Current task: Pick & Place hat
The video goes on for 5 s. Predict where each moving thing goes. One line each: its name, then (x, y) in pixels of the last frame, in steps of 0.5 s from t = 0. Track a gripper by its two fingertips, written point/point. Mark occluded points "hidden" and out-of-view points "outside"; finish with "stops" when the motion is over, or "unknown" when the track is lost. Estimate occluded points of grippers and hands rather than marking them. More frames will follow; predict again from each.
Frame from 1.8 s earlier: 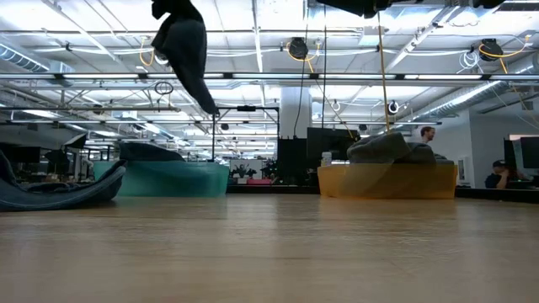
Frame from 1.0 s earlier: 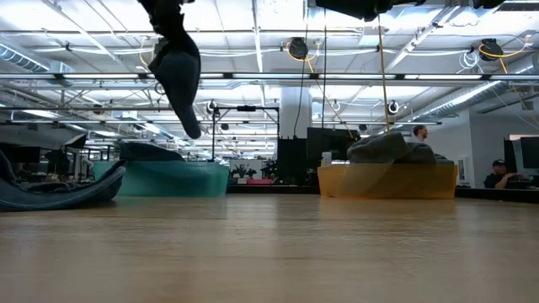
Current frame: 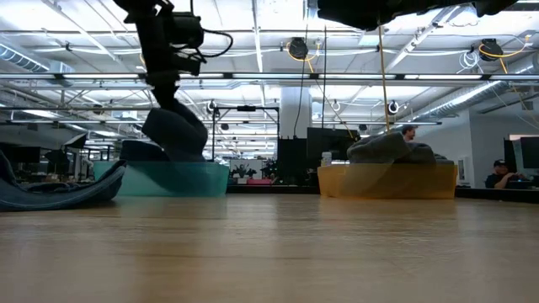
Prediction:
dark blue baseball cap: (178, 142) (171, 151) (170, 152) (168, 155) (165, 160) (163, 168) stops
robot's left gripper: (173, 120)/(173, 120) (160, 138)/(160, 139) (162, 104)/(171, 104) (184, 114)/(193, 110) (166, 158)/(173, 161) (164, 164)/(171, 167) (162, 123)/(171, 124) (143, 97)/(141, 90) (111, 81)/(96, 63) (43, 51)/outside outside
robot's right gripper: (318, 4)/(319, 15) (318, 3)/(319, 14) (318, 3)/(319, 14) (319, 7)/(319, 17) (322, 24)/(322, 33) (322, 24)/(322, 33) (322, 23)/(321, 31) (321, 18)/(320, 26) stops

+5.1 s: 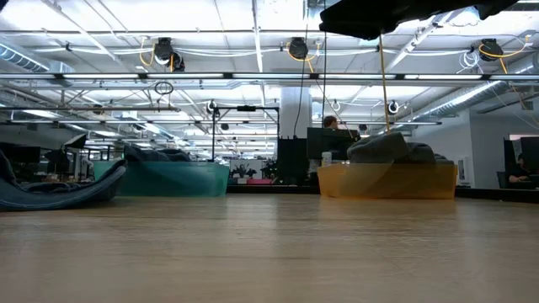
dark blue baseball cap: (46, 187) (46, 187) (46, 187) (47, 187) (50, 188) (49, 184) (75, 139) (155, 56) (166, 32) (182, 16) (185, 3)
robot's left gripper: outside outside outside (34, 157)/outside (13, 173)/outside outside (50, 123)/(48, 123) outside outside outside outside
robot's right gripper: (321, 17)/(321, 27) (322, 20)/(321, 30) (321, 19)/(321, 32) (321, 19)/(321, 31) (321, 17)/(322, 33) (320, 13)/(321, 31) (320, 13)/(321, 30) outside/(319, 23) outside/(319, 21) outside outside

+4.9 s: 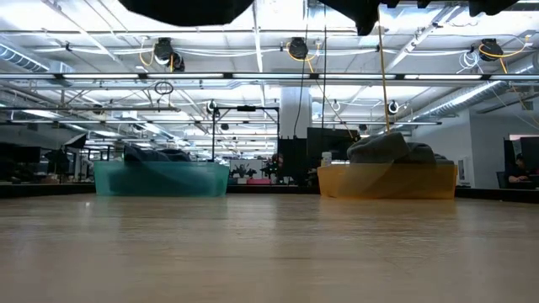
dark blue baseball cap: (185, 3) hidden hidden hidden hidden hidden hidden hidden (318, 8) (322, 37) (288, 29)

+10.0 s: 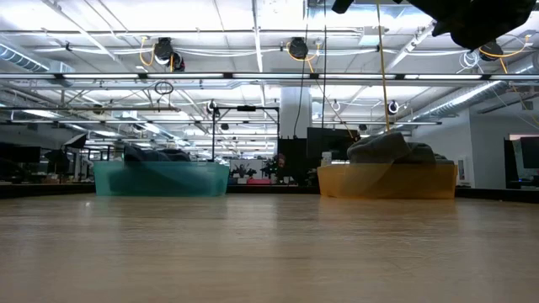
dark blue baseball cap: hidden hidden hidden hidden hidden (240, 30) (240, 31) (240, 30) (240, 32) (227, 35) (173, 17)
robot's right gripper: outside outside outside outside (311, 3)/(311, 3) (315, 20)/(315, 20) (318, 17)/(318, 17) (318, 17)/(318, 17) (319, 15)/(319, 15) (323, 10)/(319, 22) outside

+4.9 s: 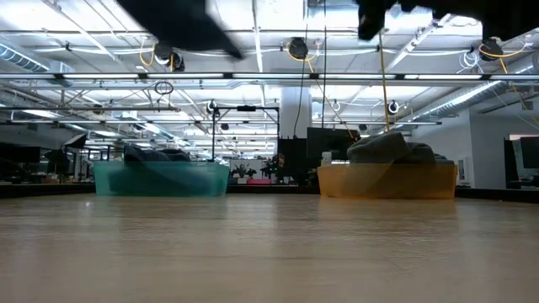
dark blue baseball cap: (175, 15) (166, 25) (165, 34) (174, 42) (181, 57) (182, 82) (184, 106) (179, 128) (171, 144) stops
robot's left gripper: outside outside outside (193, 4)/(193, 3) (195, 7)/(195, 5) (201, 49)/(201, 48) (202, 70)/(202, 69) (200, 95)/(200, 94) (173, 122)/(173, 121) (161, 122)/(166, 121) (174, 96)/(185, 91)
robot's right gripper: outside outside outside outside/(324, 6) outside/(324, 10) outside/(323, 13) (329, 2)/(324, 23) stops

